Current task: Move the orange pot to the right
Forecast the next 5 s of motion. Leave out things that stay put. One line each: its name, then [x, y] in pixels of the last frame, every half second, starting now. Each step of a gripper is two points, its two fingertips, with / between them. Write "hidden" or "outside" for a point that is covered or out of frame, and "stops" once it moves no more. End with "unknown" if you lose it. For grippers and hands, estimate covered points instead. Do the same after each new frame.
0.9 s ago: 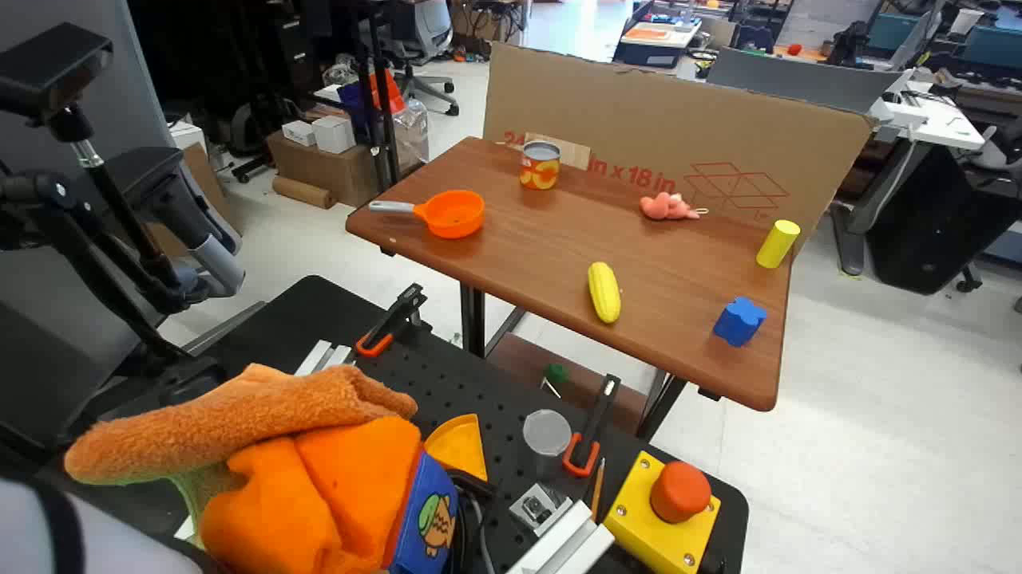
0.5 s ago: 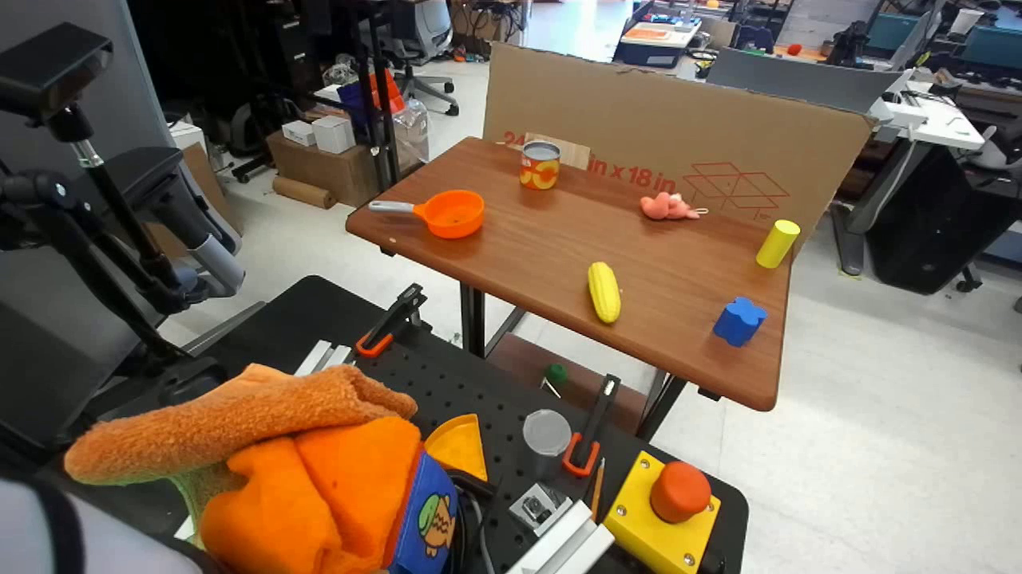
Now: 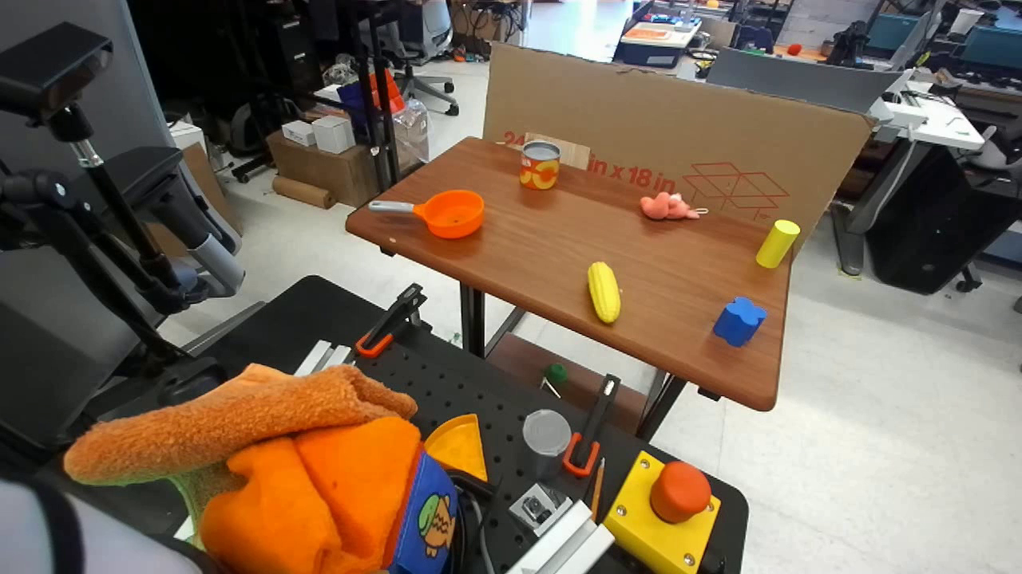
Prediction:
orange pot with gray handle: [442, 212] [442, 212] [442, 212] [442, 212] [441, 212] [435, 214] [433, 203] [468, 153] [540, 127] [573, 160] [577, 190]
gripper: [414, 39]/[335, 37] [525, 116]/[453, 116] [537, 188]/[476, 178] [518, 214]/[461, 201] [493, 235]/[449, 223] [478, 234]/[464, 230] [471, 224]/[468, 223] [508, 171]/[504, 170] [591, 139]/[588, 136] [614, 189]/[611, 187] [610, 216]/[607, 215]

